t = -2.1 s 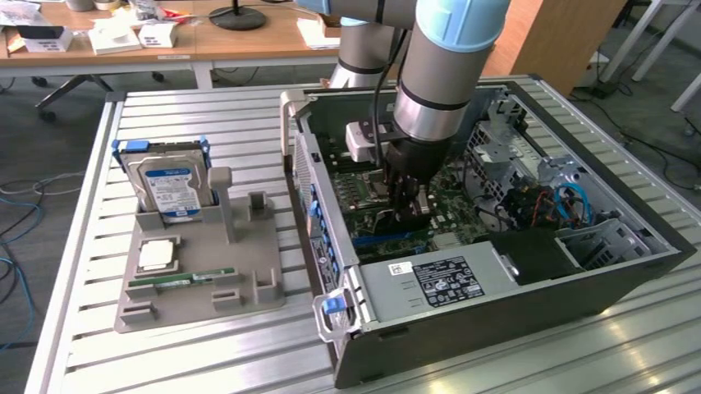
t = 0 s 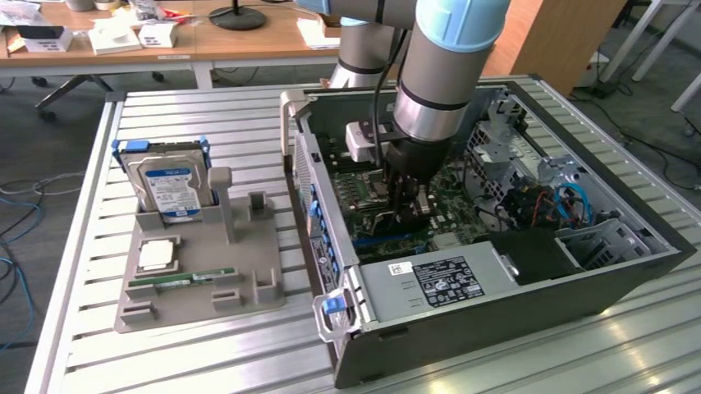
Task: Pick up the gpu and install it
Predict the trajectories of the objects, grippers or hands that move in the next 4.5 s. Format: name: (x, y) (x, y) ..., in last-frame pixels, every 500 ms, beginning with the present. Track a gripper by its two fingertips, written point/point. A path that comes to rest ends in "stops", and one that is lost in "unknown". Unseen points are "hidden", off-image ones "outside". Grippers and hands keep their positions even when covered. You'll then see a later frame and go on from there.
gripper: (392, 210)/(396, 223) (392, 207)/(397, 220) (394, 202)/(399, 214) (396, 195)/(401, 208) (397, 191)/(402, 203) (398, 187)/(403, 200) stops

